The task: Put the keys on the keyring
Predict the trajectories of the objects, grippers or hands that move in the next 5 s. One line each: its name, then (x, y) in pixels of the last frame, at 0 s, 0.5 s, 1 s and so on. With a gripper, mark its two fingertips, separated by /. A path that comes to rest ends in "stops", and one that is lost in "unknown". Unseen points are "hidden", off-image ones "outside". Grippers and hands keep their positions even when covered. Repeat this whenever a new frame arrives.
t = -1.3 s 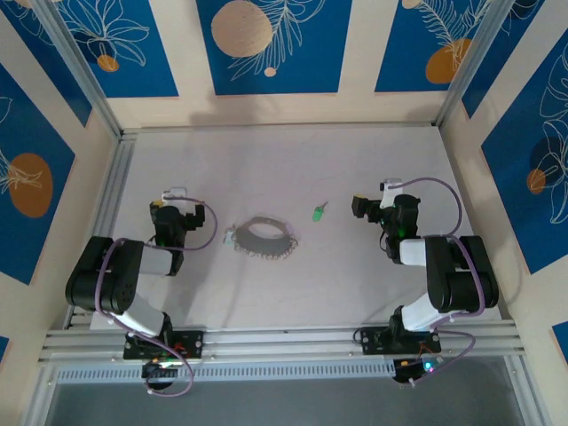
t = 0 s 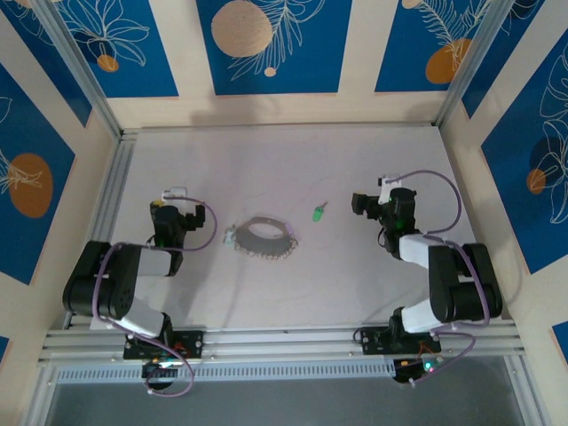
robot's left gripper: (165, 201)/(196, 201) (183, 183)/(216, 183) (195, 218)/(224, 214) (203, 221)/(229, 217) (203, 219)/(229, 215) (203, 218)/(229, 214) (204, 219)/(230, 214) (205, 219)/(230, 215) (206, 221)/(231, 217) (207, 222)/(232, 218) (211, 224)/(236, 221)
robot's right gripper: (359, 194)/(388, 193) (320, 195)/(350, 191) (275, 238)/(293, 230) (275, 256)/(282, 252) (274, 259)/(280, 255) (271, 257)/(277, 252) (273, 256)/(276, 254) (275, 257)/(275, 257) (282, 261)/(282, 261) (280, 258)/(285, 254) (281, 261)/(286, 257)

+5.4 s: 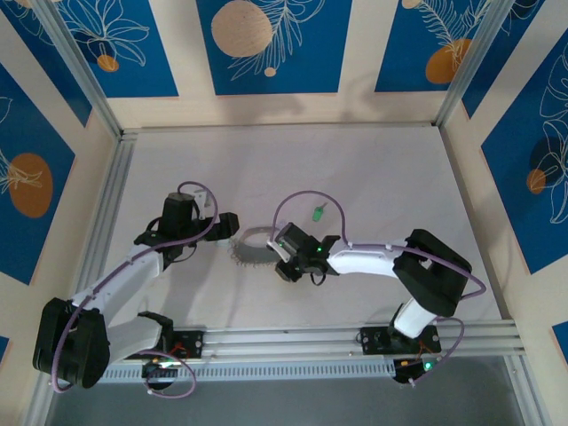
large metal keyring with small rings: (261, 245) (262, 245) (263, 245) (264, 245) (276, 252) (284, 264) (283, 262) (285, 260) (287, 259) (284, 263) (284, 263)
robot's left gripper: (211, 224)/(236, 221) (212, 224)/(236, 221) (212, 224)/(236, 221) (212, 223)/(235, 220) (255, 219)/(261, 228) (273, 243)/(273, 252) (279, 246)/(279, 258) (285, 242)/(285, 252) (283, 243)/(284, 253) stops
robot's right gripper: (282, 269)/(288, 263) (282, 266)/(287, 260) (282, 261)/(283, 259) (284, 247)/(284, 247) (285, 243)/(285, 243) (286, 250)/(286, 250) stops

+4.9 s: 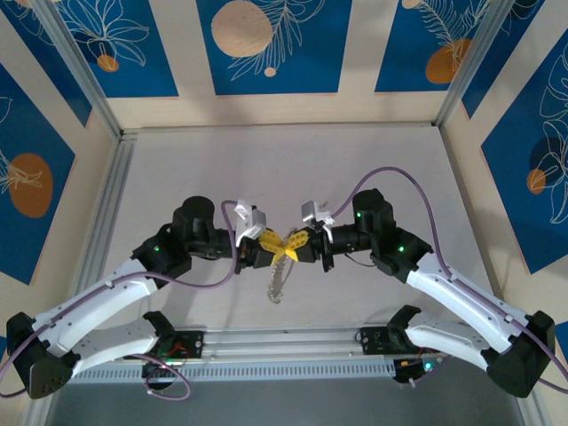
robot's left gripper: (284, 245)/(285, 252) (284, 252)/(284, 252) (282, 248)/(282, 252) (268, 235)/(271, 249) (274, 243)/(274, 255) (279, 246)/(280, 256) (279, 249)/(279, 253) (279, 252)/(279, 252) stops
robot's right gripper: (284, 249)/(284, 249) (284, 253)/(284, 253) (284, 251)/(284, 251) (283, 254)/(283, 254) (279, 255)/(279, 255) (278, 253)/(278, 253) (280, 252)/(280, 252) (281, 253)/(281, 252) (280, 253)/(282, 233) (290, 256)/(291, 242) (286, 257)/(286, 245)

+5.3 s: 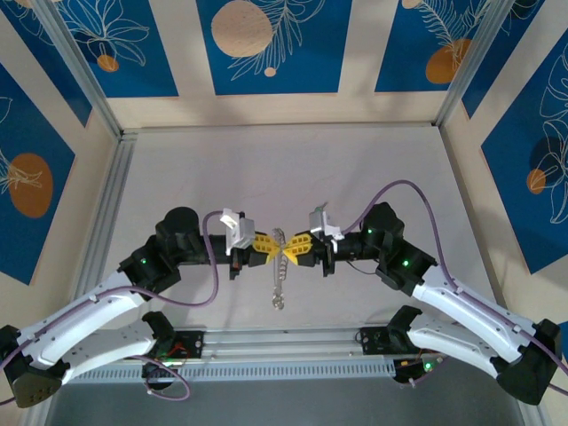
large metal keyring with small rings: (279, 265) (280, 255) (280, 257) (278, 268) (278, 269) (277, 269) (276, 268) (276, 260) (268, 250) (264, 248) (264, 243)
robot's left gripper: (279, 248)/(279, 248) (274, 236)/(277, 249) (266, 234)/(269, 247) (273, 239)/(274, 252) (275, 241)/(276, 252) (276, 239)/(277, 253) (278, 247)/(278, 247) (275, 244)/(275, 244) (268, 233)/(268, 233) (260, 232)/(260, 232) (261, 227)/(261, 227)
robot's right gripper: (284, 251)/(284, 249) (286, 235)/(286, 235) (284, 250)/(284, 250) (283, 256)/(283, 256) (283, 249)/(283, 249) (280, 247)/(280, 246) (282, 248)/(282, 247) (307, 231)/(320, 207) (326, 208)/(346, 207) (319, 207)/(334, 208) (318, 208)/(331, 208)

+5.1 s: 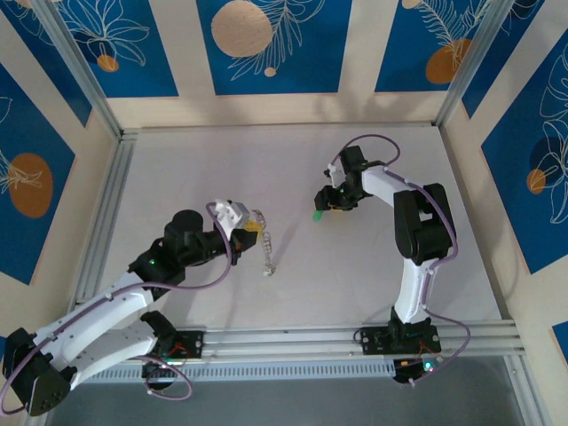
large metal keyring with small rings: (264, 241) (263, 242) (262, 243) (262, 243) (261, 242) (257, 243) (250, 244) (253, 250) (262, 257) stops
key with green tag: (319, 211) (319, 211) (319, 211) (318, 212) (315, 213) (301, 218) (281, 227) (272, 241) (270, 258) stops
robot's left gripper: (261, 227)/(261, 227) (261, 228)/(261, 228) (260, 228)/(260, 228) (258, 228)/(258, 228) (258, 227)/(258, 227) (258, 227)/(258, 227) (246, 226)/(246, 226) (258, 239)/(258, 239) (262, 245)/(262, 245) stops
robot's right gripper: (318, 208)/(330, 208) (318, 211)/(327, 211) (317, 210)/(324, 210) (316, 212)/(322, 212) (318, 212)/(320, 212) (314, 214)/(314, 214) (285, 214)/(285, 214) (279, 244)/(279, 244) (273, 251)/(273, 251) stops

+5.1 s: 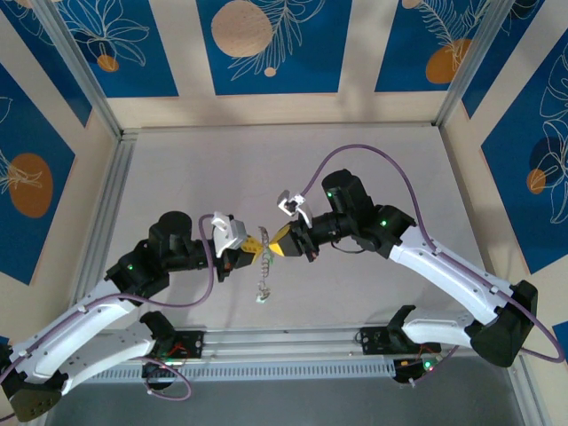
large metal keyring with small rings: (264, 261) (263, 260) (262, 259) (262, 257) (262, 261) (262, 265) (264, 257) (272, 251) (268, 255) (268, 256) (275, 254)
robot's left gripper: (263, 249)/(263, 249) (262, 249)/(262, 249) (262, 249)/(262, 249) (260, 244)/(260, 244) (263, 247)/(263, 247) (264, 248)/(264, 248) (263, 241)/(264, 247) (257, 232)/(260, 244) (262, 236)/(265, 248) (267, 242)/(269, 247) (270, 245)/(270, 245)
robot's right gripper: (271, 246)/(271, 246) (272, 244)/(272, 244) (271, 246)/(271, 245) (275, 251)/(276, 245) (277, 248)/(277, 235) (266, 254)/(266, 243) (271, 245)/(271, 244) (274, 238)/(274, 237) (274, 242)/(274, 242) stops

